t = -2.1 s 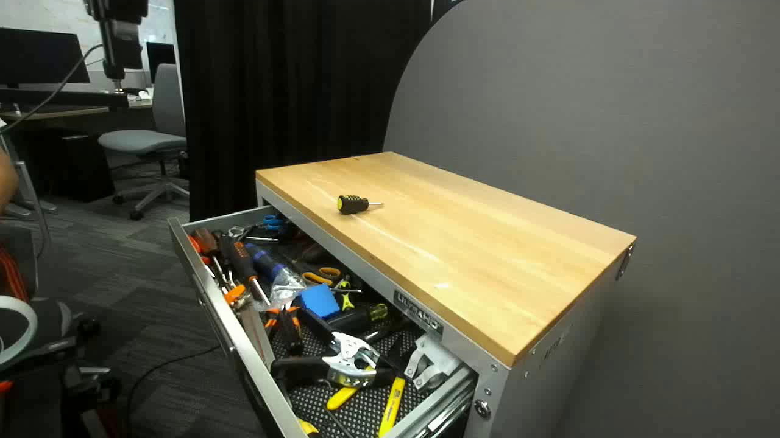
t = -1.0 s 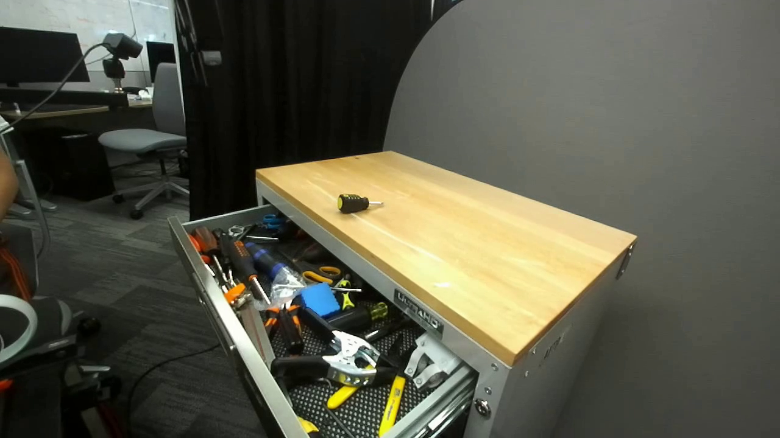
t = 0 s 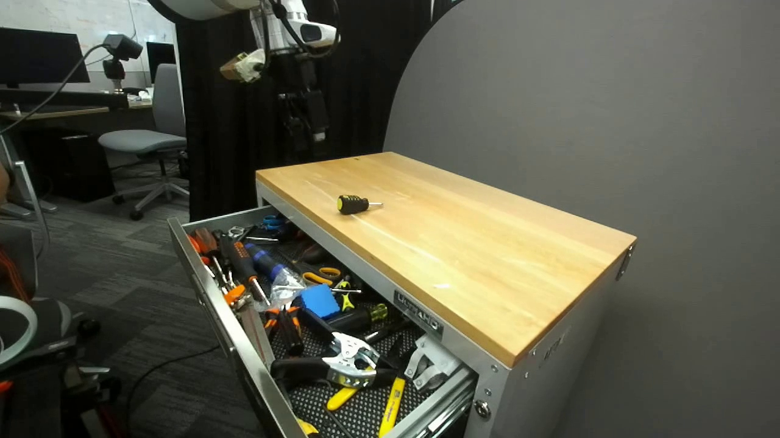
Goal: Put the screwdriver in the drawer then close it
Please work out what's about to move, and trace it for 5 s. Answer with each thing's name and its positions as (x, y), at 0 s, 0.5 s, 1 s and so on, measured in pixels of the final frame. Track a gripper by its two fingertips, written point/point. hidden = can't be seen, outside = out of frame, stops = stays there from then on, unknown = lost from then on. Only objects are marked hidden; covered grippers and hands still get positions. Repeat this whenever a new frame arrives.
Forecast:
stubby black and yellow screwdriver: (356, 204) (356, 204) (356, 204) (356, 204) (356, 204) (356, 204) (352, 204) (344, 204) (335, 204) (302, 216) (264, 234)
black two-finger gripper: (300, 148)/(321, 153) (329, 167)/(349, 172) (333, 173)/(351, 174) (334, 171)/(350, 174) (345, 175)/(362, 183) (342, 184)/(360, 197) (331, 190)/(345, 204) (330, 195)/(341, 207) (328, 199)/(336, 209) (298, 212)/(303, 222) (260, 229)/(264, 240)

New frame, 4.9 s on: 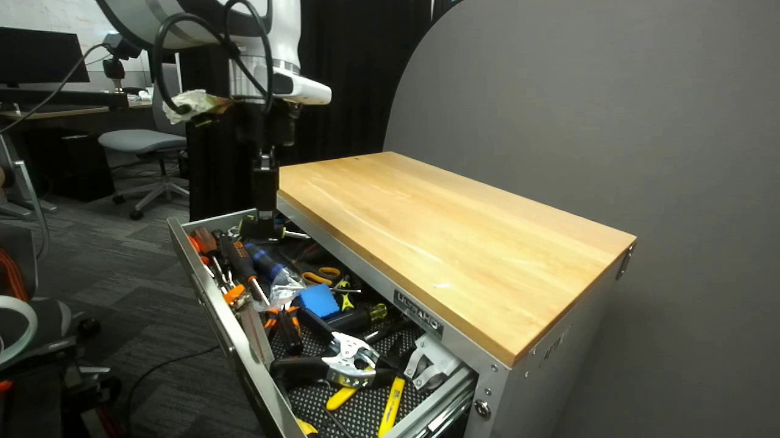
stubby black and yellow screwdriver: (266, 230) (258, 245) (260, 277) (263, 288) (263, 288) (263, 288) (263, 288) (266, 288) (278, 285) hidden hidden
metal tool drawer: (321, 331) (321, 331) (321, 331) (321, 331) (321, 331) (321, 331) (321, 331) (323, 331) (333, 329) (343, 327) (350, 325)
black two-finger gripper: (262, 225)/(266, 236) (254, 239)/(258, 251) (258, 253)/(264, 270) (271, 260)/(277, 275) (256, 290)/(258, 308) (227, 333)/(225, 358) (212, 361)/(206, 389) (230, 353)/(228, 378) (250, 341)/(249, 364) (272, 312)/(275, 329) (284, 290)/(289, 305)

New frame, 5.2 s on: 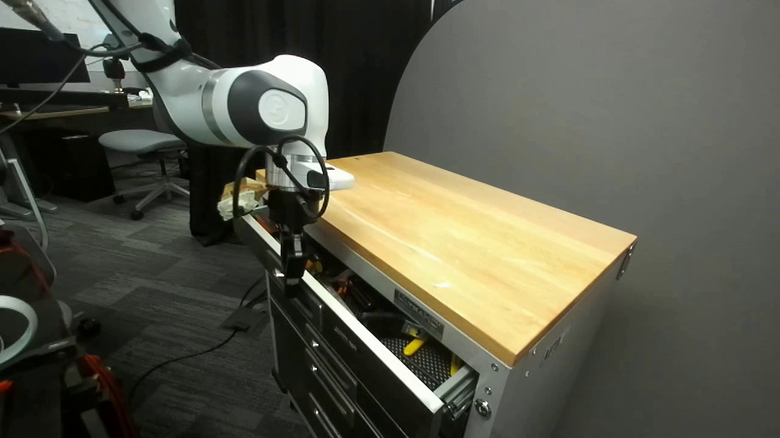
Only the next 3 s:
black two-finger gripper: (288, 282)/(292, 297) (285, 273)/(290, 286) (288, 258)/(292, 271) (291, 249)/(297, 262) (295, 241)/(302, 253) (272, 188)/(288, 196) (248, 135)/(273, 140)

